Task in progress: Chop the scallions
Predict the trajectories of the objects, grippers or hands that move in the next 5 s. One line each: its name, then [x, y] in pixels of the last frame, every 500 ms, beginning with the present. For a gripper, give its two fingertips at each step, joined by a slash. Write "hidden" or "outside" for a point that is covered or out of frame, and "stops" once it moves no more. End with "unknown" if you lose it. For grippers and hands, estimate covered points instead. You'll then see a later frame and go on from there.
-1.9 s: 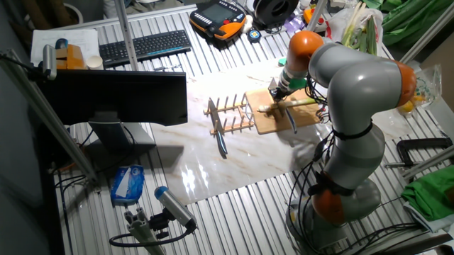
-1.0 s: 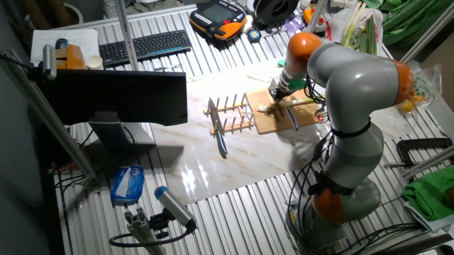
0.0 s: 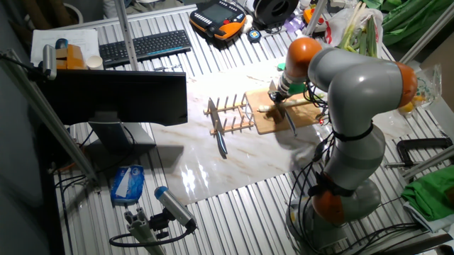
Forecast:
robot gripper: [275, 103]/[277, 103] [274, 103]/[277, 103] [274, 103]/[277, 103] [274, 103]/[277, 102] [274, 102]/[277, 101] [275, 100]/[278, 99] [275, 99]/[278, 98] [275, 99]/[278, 98] [276, 98]/[279, 98] [278, 97]/[281, 96] [282, 94]/[284, 94]

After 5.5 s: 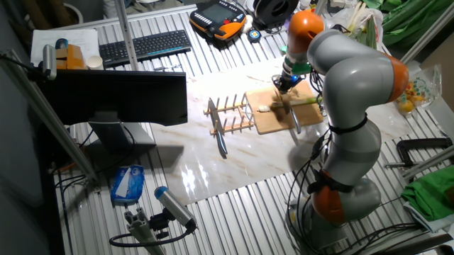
robot gripper: [281, 94]/[284, 93] [281, 94]/[284, 94] [282, 95]/[285, 95] [284, 97]/[286, 96] [284, 99]/[286, 98] [282, 99]/[285, 98] [283, 100]/[286, 99] stops

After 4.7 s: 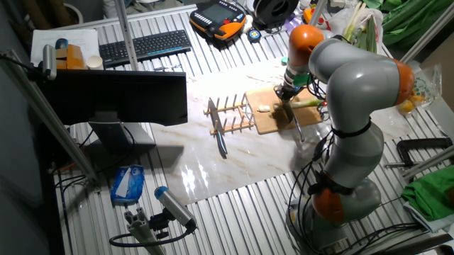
steel cleaver: [291, 115] [292, 115] [293, 115] [293, 115] [293, 116] [293, 116] [298, 115] [302, 113] stops
robot gripper: [282, 103]/[285, 102] [283, 103]/[286, 103] [283, 104]/[286, 103] [283, 104]/[286, 103] [283, 104]/[286, 104] [284, 105]/[287, 104] [288, 103]/[291, 102] stops

